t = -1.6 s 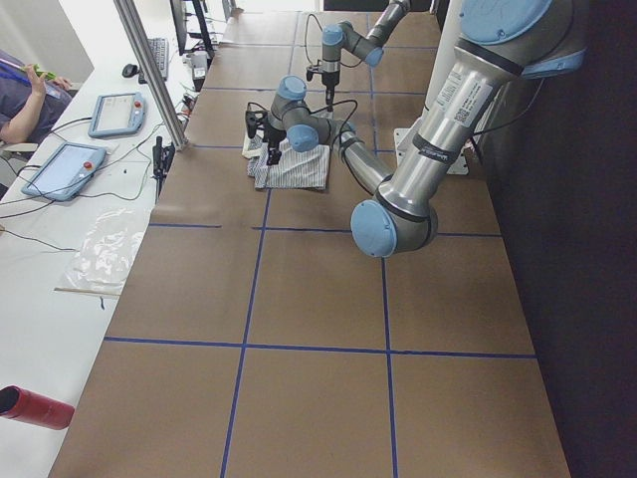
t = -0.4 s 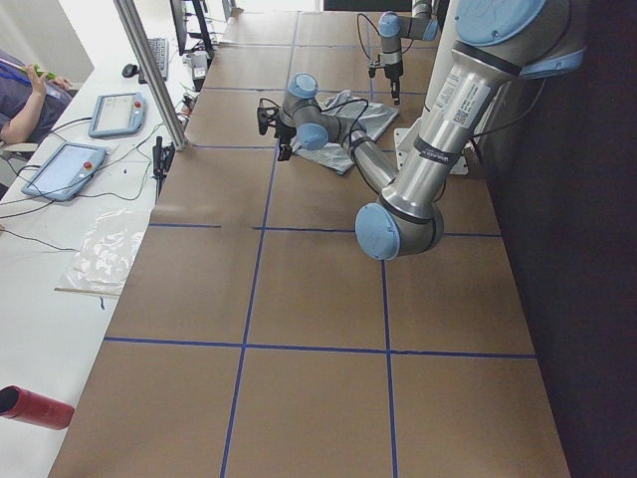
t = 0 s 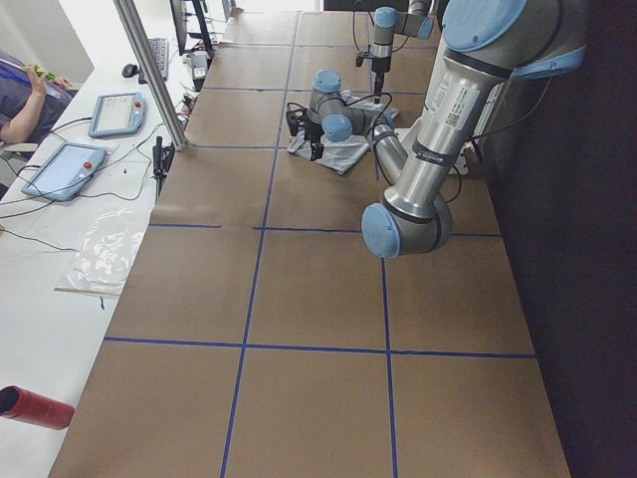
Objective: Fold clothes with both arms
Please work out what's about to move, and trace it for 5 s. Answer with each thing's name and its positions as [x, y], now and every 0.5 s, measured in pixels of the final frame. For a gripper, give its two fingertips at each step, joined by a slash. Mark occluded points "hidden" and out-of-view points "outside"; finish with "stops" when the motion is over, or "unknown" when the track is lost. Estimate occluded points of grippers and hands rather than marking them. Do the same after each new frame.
striped shirt: [340, 131] [339, 131] [338, 131] [337, 131] [336, 131] [336, 131] [329, 138] [319, 148] [311, 151] [305, 151] [300, 151]
robot's left gripper: [315, 161]/[309, 142] [349, 167]/[339, 152] [351, 173]/[341, 159] [349, 177]/[339, 164] [345, 174]/[341, 170] [337, 171]/[337, 171] [312, 176]/[311, 176] [267, 175]/[267, 174] [242, 162]/[242, 162] [231, 170]/[229, 160] [240, 171]/[240, 152]
robot's right gripper: [377, 106]/[378, 100] [360, 101]/[364, 95] [359, 101]/[362, 95] [359, 101]/[362, 95] [358, 101]/[362, 95] [358, 101]/[362, 95] [358, 101]/[361, 94] [357, 101]/[361, 95] [357, 101]/[360, 95] [349, 101]/[353, 95] [338, 111]/[342, 101]

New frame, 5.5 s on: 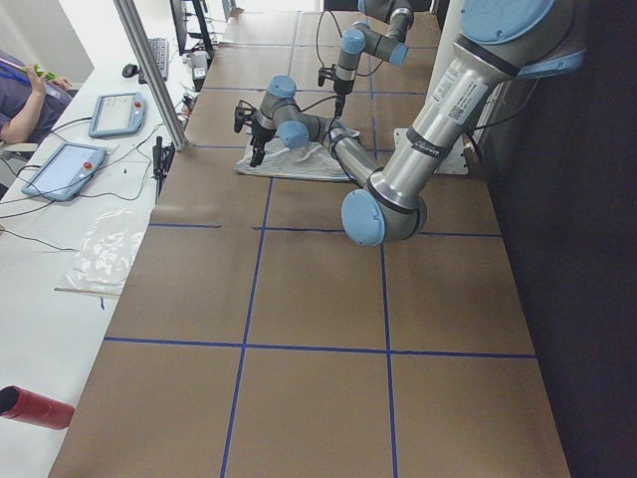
robot's left gripper: [259, 163]/[260, 144] [265, 162]/[266, 142] [266, 162]/[267, 141] [266, 162]/[267, 141] [266, 161]/[267, 141] [268, 160]/[269, 140] stops
robot's right gripper: [340, 132]/[341, 118] [347, 140]/[347, 124] [349, 141]/[348, 125] [349, 141]/[348, 124] [347, 137]/[345, 119] [346, 123]/[344, 106] [339, 110]/[336, 93] [313, 127]/[310, 110] [309, 135]/[306, 118] [311, 135]/[308, 118] [307, 116]/[303, 100]

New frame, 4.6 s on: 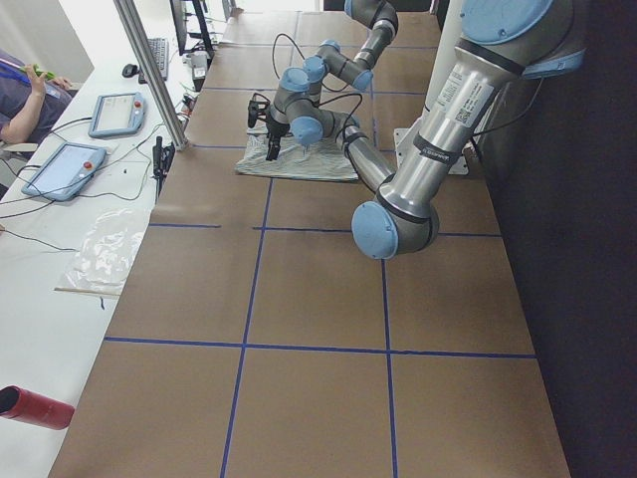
robot's left gripper: [269, 160]/[270, 140] [271, 159]/[272, 139] [271, 159]/[272, 139] [269, 159]/[270, 138] [266, 161]/[268, 140] [266, 163]/[268, 142] [267, 163]/[268, 142] [268, 162]/[269, 141] [268, 158]/[270, 137] [288, 165]/[284, 143] [334, 168]/[324, 151]
robot's right gripper: [311, 134]/[308, 118] [307, 110]/[303, 94] [297, 100]/[293, 84] [270, 120]/[267, 104] [273, 135]/[269, 119] [278, 139]/[273, 123] [277, 137]/[273, 120] [270, 125]/[265, 108] [259, 101]/[255, 86] [271, 101]/[269, 88] [299, 101]/[299, 90]

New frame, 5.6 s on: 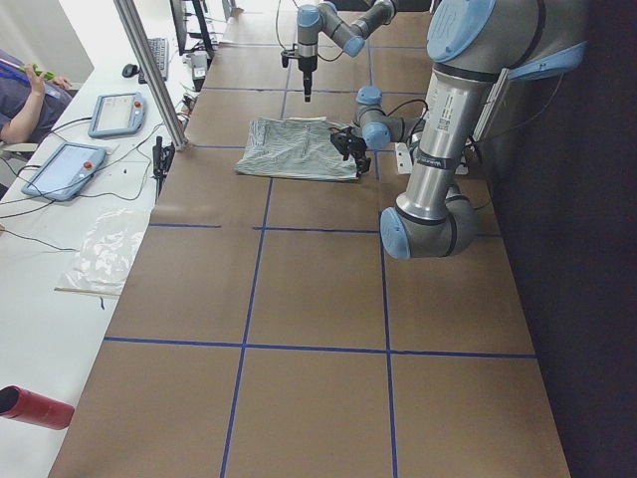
robot's left gripper: [358, 177]/[346, 163] [358, 181]/[347, 167] [357, 182]/[347, 170] [355, 182]/[349, 175] [354, 181]/[350, 176] [354, 180]/[351, 177] [356, 181]/[353, 177] [356, 178]/[355, 177] [355, 174]/[355, 174] stops
robot's right gripper: [309, 105]/[309, 94] [310, 105]/[309, 94] [310, 106]/[310, 95] [310, 106]/[310, 95] [310, 105]/[309, 95] [310, 105]/[309, 94] [310, 106]/[310, 95] [310, 105]/[310, 94] [314, 109]/[317, 98] [332, 121]/[341, 111] [347, 131]/[358, 122]

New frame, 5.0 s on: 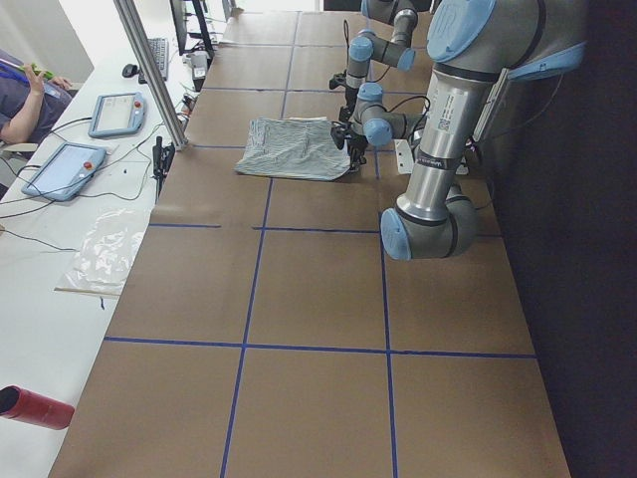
robot's right gripper: [347, 132]/[359, 122] [348, 135]/[360, 125] [345, 137]/[357, 127] [343, 137]/[355, 128] [343, 138]/[355, 128] [343, 137]/[352, 129] [344, 134]/[346, 133] [344, 133]/[345, 133] [345, 128]/[345, 127] stops

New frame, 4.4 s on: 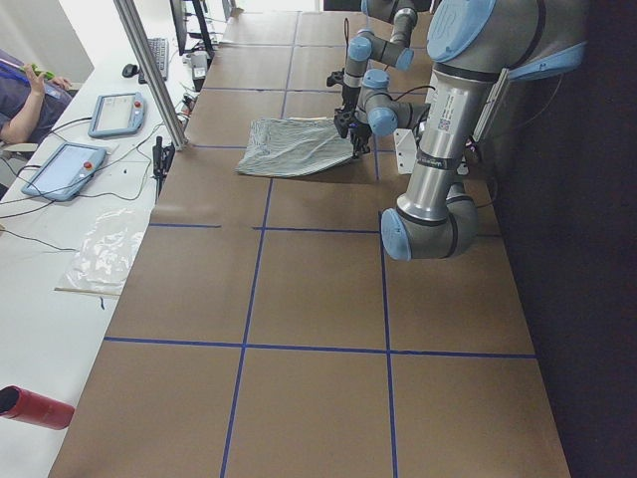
striped shirt: [297, 146] [297, 146] [297, 146] [298, 146] [298, 146] [299, 146] [302, 145] [308, 146] [309, 149] [310, 152] [304, 154]
robot's left gripper: [355, 159]/[355, 158] [356, 159]/[356, 159] [356, 159]/[356, 158] [356, 158]/[356, 158] [356, 158]/[356, 157] [357, 157]/[357, 157] [358, 155]/[358, 154] [377, 151]/[377, 151] [384, 145]/[384, 144] [349, 141]/[349, 141] [334, 146]/[334, 146]
robot's right gripper: [347, 128]/[348, 128] [342, 131]/[346, 127] [336, 133]/[346, 123] [339, 135]/[348, 124] [341, 134]/[346, 128] [342, 131]/[343, 131] [343, 126]/[343, 126] [353, 124]/[353, 123] [360, 124]/[361, 123] [335, 115]/[336, 115] [319, 119]/[319, 119]

